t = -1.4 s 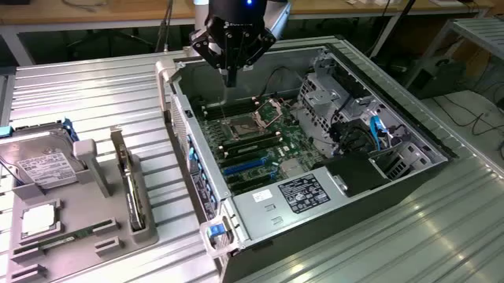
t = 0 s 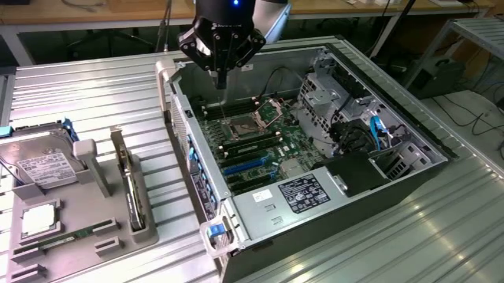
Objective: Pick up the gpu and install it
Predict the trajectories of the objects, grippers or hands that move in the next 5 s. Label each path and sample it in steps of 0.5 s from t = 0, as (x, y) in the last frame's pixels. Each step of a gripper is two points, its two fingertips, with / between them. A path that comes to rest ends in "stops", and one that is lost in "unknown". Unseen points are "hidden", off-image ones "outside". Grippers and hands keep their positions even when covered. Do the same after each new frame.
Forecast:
gripper: (220, 86)/(220, 86) (215, 87)/(215, 87) (211, 88)/(210, 88) (205, 90)/(205, 90) (201, 91)/(201, 91) (197, 92)/(196, 92) (192, 94)/(192, 94) (188, 95)/(188, 95) (185, 96)/(184, 96) (182, 97)/(182, 97) (179, 99)/(179, 99)

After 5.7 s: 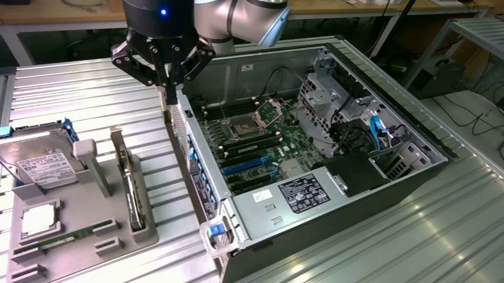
gripper: (172, 101)/(171, 101) (168, 103)/(167, 103) (167, 107)/(166, 107) (166, 110)/(165, 110) (164, 111)/(163, 111) (163, 113)/(162, 113) (159, 116)/(159, 116) (155, 119)/(154, 119) (148, 122)/(148, 123) (140, 125)/(140, 125) (133, 127)/(133, 127)

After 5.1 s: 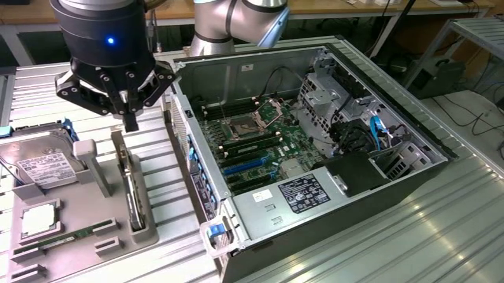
gripper: (132, 128)/(132, 128) (130, 129)/(130, 129) (128, 131)/(128, 131) (123, 136)/(122, 136) (120, 140)/(120, 140) (114, 143)/(113, 143) (108, 146)/(108, 146) (108, 146)/(108, 146) (108, 146)/(108, 146) (112, 145)/(105, 147) (121, 141)/(94, 149)

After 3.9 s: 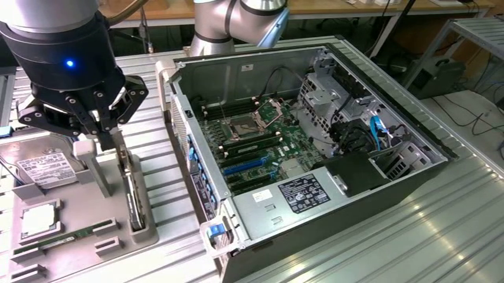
gripper: (108, 146)/(108, 146) (111, 145)/(105, 147) (120, 142)/(95, 149) (123, 141)/(93, 151) (124, 145)/(94, 154) (126, 149)/(96, 157) (127, 152)/(97, 160) (130, 153)/(95, 163) (132, 153)/(93, 165) (133, 156)/(93, 166) (134, 158)/(95, 169)

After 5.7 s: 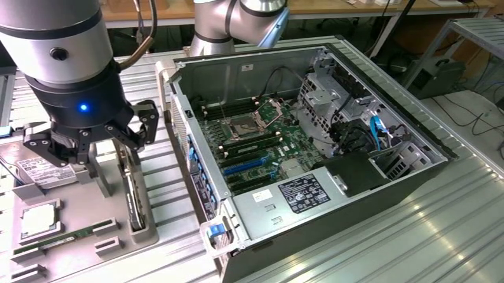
gripper: (135, 162)/(97, 173) (136, 164)/(98, 175) (137, 168)/(100, 179) (138, 171)/(101, 182) (139, 172)/(102, 183) (140, 176)/(104, 187) (141, 180)/(106, 191) (142, 182)/(107, 193) (142, 185)/(109, 195) stops

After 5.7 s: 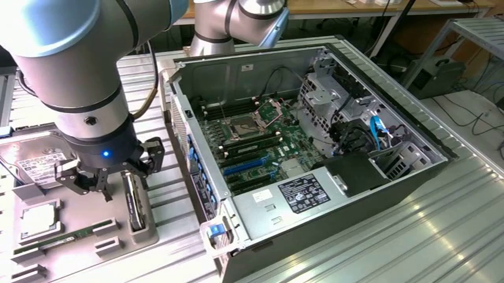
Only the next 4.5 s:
gripper: (143, 186)/(111, 196) (144, 187)/(112, 198) (145, 190)/(113, 200) (145, 192)/(114, 202) (146, 192)/(115, 202) (146, 192)/(115, 202) (142, 194)/(120, 201) (140, 195)/(122, 201) (141, 195)/(123, 201) (140, 196)/(127, 200)

